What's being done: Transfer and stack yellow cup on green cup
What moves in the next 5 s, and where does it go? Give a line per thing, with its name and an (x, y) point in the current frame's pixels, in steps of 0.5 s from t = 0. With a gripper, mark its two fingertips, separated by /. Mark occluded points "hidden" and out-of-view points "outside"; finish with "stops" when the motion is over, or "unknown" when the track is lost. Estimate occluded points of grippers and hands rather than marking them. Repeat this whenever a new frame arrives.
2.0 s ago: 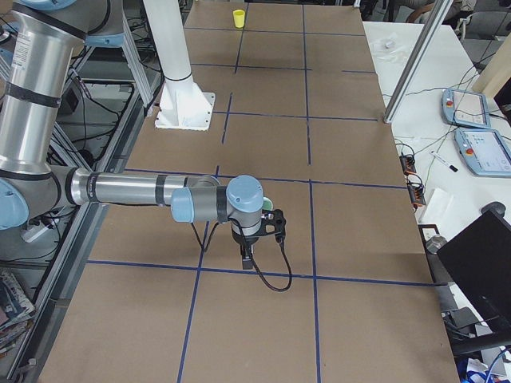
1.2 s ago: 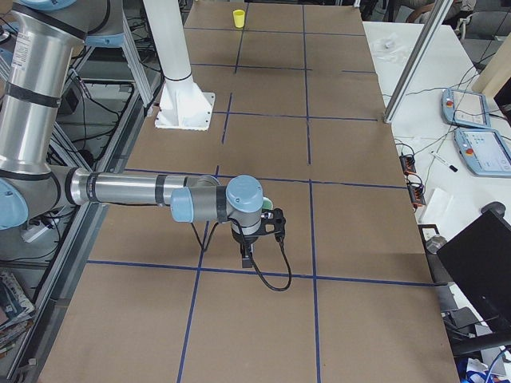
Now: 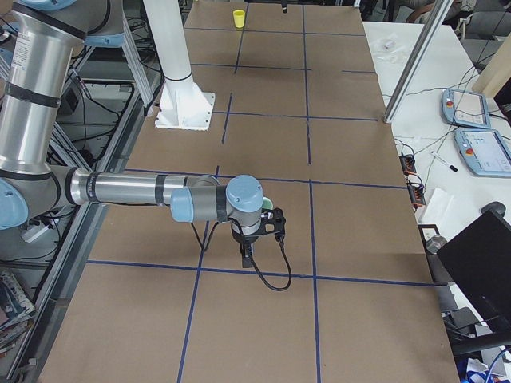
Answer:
yellow cup: (239, 18) (239, 18) (239, 18) (239, 18) (239, 18) (239, 18) (239, 18) (239, 18) (239, 18) (239, 18) (249, 7)
robot's left gripper: (283, 6)/(284, 14) (275, 13)/(280, 23) (267, 10)/(276, 18) (253, 9)/(265, 14) (237, 15)/(250, 18) (231, 17)/(244, 18) (231, 18)/(243, 19) (231, 16)/(244, 17) (232, 15)/(244, 16) (234, 13)/(243, 14) (239, 3)/(249, 4)

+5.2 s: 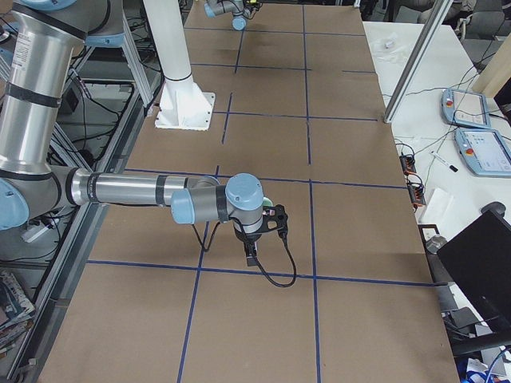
yellow cup: (252, 3) hidden hidden hidden hidden hidden hidden (331, 47) (323, 57) (315, 67) (315, 70)
robot's left gripper: outside outside outside outside outside (349, 2)/(349, 9) (340, 28)/(339, 35) (335, 45)/(337, 53) (328, 57)/(330, 66) (323, 64)/(324, 73) (320, 68)/(321, 78)
robot's right gripper: (249, 234)/(252, 260) (249, 235)/(251, 261) (248, 236)/(250, 262) (248, 237)/(250, 264) (248, 237)/(251, 264) (251, 235)/(254, 262) (268, 222)/(272, 248) (295, 183)/(299, 208) (312, 122)/(313, 144) (318, 90)/(318, 108) (335, 64)/(334, 79)

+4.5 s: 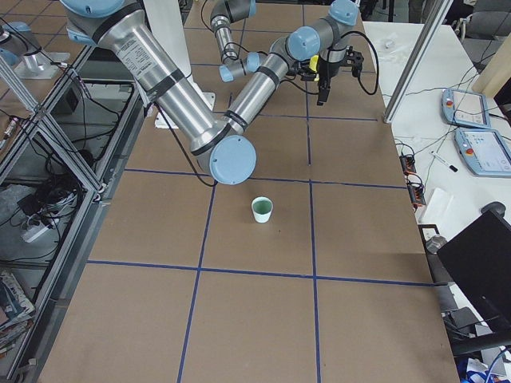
yellow cup: (315, 67) (315, 70) (315, 73) (314, 73) (314, 73) (314, 73) (314, 73) (314, 72) (318, 64) (331, 45) (337, 53)
robot's left gripper: (323, 64)/(324, 73) (320, 68)/(321, 78) (318, 70)/(320, 79) (318, 71)/(319, 80) (318, 71)/(319, 80) (318, 70)/(319, 80) (318, 70)/(319, 79) (317, 70)/(318, 80) (316, 69)/(317, 82) stops
robot's right gripper: (318, 90)/(318, 108) (335, 64)/(334, 79) (328, 58)/(329, 71) (318, 65)/(321, 76) (314, 72)/(317, 81) (311, 73)/(313, 81) (311, 76)/(312, 78) (314, 75)/(314, 76) (317, 71)/(317, 71) (330, 49)/(330, 49) (348, 34)/(348, 35)

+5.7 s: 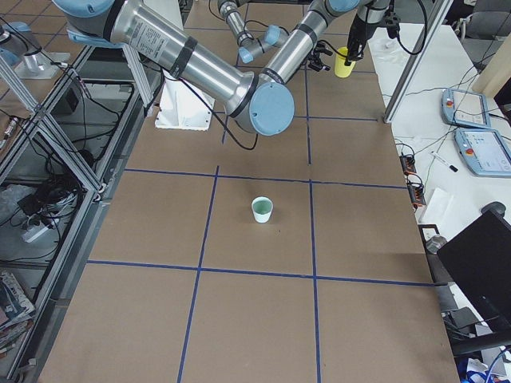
yellow cup: (345, 63) (324, 87) (302, 112) (278, 137) (271, 165) (265, 186) (263, 195) (263, 198) (262, 201) (262, 205) (262, 207)
robot's left gripper: (331, 53)/(329, 67) (330, 47)/(327, 61) (318, 41)/(315, 51) (309, 23)/(304, 32) (301, 15)/(297, 23) (301, 14)/(297, 22) (301, 14)/(297, 22) (301, 14)/(297, 22) (301, 14)/(297, 22) (304, 10)/(299, 18) outside/(301, 5)
robot's right gripper: (346, 65)/(346, 66) (329, 90)/(330, 91) (307, 113)/(307, 114) (281, 138)/(282, 139) (271, 171)/(271, 172) (267, 191)/(267, 192) (266, 198)/(266, 199) (265, 200)/(265, 202) (262, 191)/(265, 207) (262, 198)/(267, 220) (252, 226)/(256, 252)

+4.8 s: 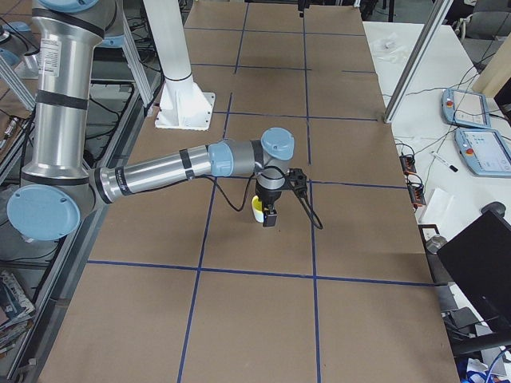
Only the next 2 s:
robot's left gripper: (307, 2)/(302, 10) outside outside outside outside
robot's right gripper: (256, 216)/(260, 241) (248, 234)/(250, 262) stops

